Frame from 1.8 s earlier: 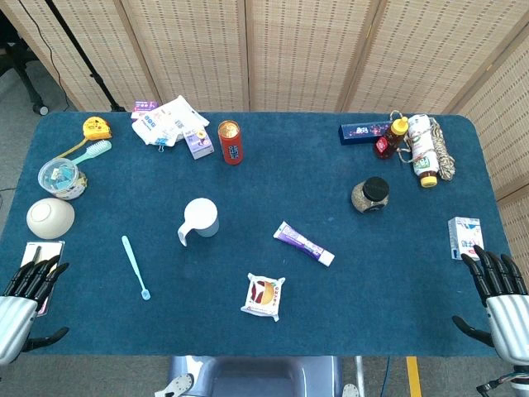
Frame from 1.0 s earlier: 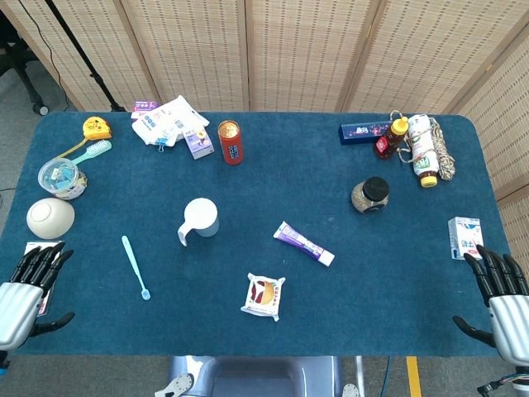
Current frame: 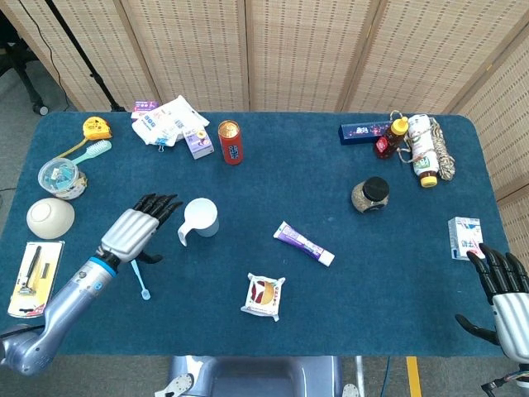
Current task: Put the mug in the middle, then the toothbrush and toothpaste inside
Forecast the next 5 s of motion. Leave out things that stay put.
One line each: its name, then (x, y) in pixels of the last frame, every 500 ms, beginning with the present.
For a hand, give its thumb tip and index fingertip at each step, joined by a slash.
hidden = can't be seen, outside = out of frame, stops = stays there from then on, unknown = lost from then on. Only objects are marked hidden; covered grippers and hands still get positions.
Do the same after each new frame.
white mug: (200, 219) (200, 219) (200, 217) (204, 217) (224, 231) (252, 252) (263, 259) (262, 263) stops
left hand: (161, 257)/(182, 203) (189, 249)/(211, 197) (203, 237)/(220, 195) (207, 232)/(222, 198) (224, 246)/(243, 213) (249, 268)/(272, 236) (262, 279)/(285, 248) (262, 282)/(286, 249) (257, 278)/(283, 242) (224, 261)/(249, 219) (175, 257)/(197, 220)

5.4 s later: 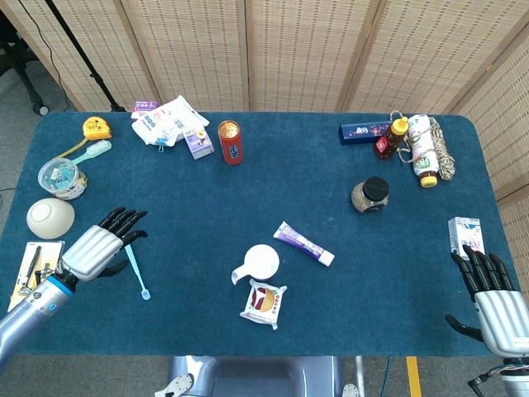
light blue toothbrush: (136, 267) (136, 267) (136, 267) (136, 267) (138, 267) (140, 265) (148, 260) (180, 260) (223, 266) (255, 274) (262, 270)
left hand: (127, 262)/(147, 236) (129, 272)/(145, 254) (132, 273)/(146, 259) (132, 272)/(145, 261) (137, 271)/(148, 264) (139, 268)/(149, 262) (147, 263)/(154, 256) (179, 263)/(185, 255) (221, 272)/(227, 262) (251, 284)/(259, 271) (257, 276)/(266, 257)

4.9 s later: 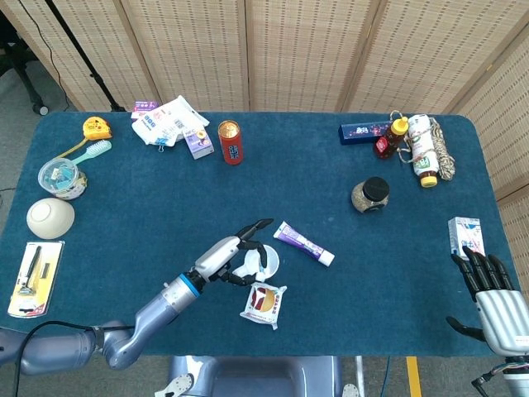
left hand: (255, 277)/(265, 265) (261, 271)/(269, 224) (209, 254)/(222, 205) (101, 267)/(105, 218) (67, 277)/(63, 223) (65, 282)/(59, 225) (69, 282)/(64, 224) stops
right hand: (447, 318)/(452, 255) (447, 318)/(452, 255) (448, 318)/(453, 254) (438, 302)/(440, 241) (403, 280)/(397, 221) (365, 273)/(353, 217) (338, 277)/(324, 224) (325, 274)/(309, 222) (316, 270)/(300, 219) (311, 264)/(298, 223) (309, 258)/(299, 229)

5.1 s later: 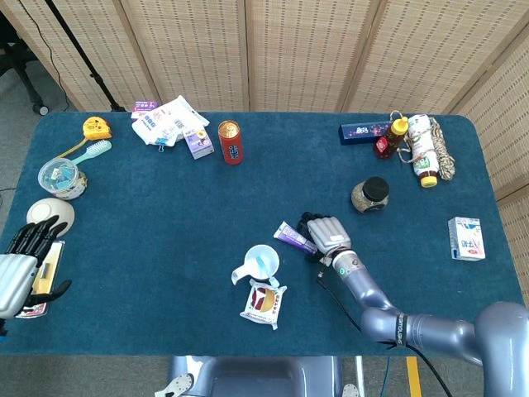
purple toothpaste tube: (303, 242) (302, 237) (305, 225) (314, 217) (314, 228) (296, 251) (277, 259) (271, 258) stops
right hand: (308, 257)/(299, 230) (308, 248)/(303, 231) (313, 234)/(307, 220) (325, 226)/(319, 211) (329, 236)/(319, 219) (317, 243)/(297, 240) (304, 231)/(279, 246) (298, 233)/(278, 240) (304, 248)/(274, 237) (297, 247)/(273, 237) (297, 228)/(282, 221)

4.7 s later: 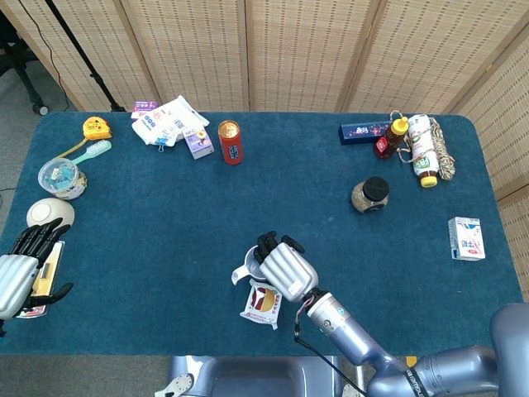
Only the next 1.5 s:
left hand: (72, 285)/(69, 226) (72, 285)/(69, 226) (70, 285)/(64, 227) (60, 286)/(53, 230)
right hand: (285, 238)/(273, 233) (304, 221)/(288, 213) (379, 222)/(363, 162) (451, 250)/(459, 189)

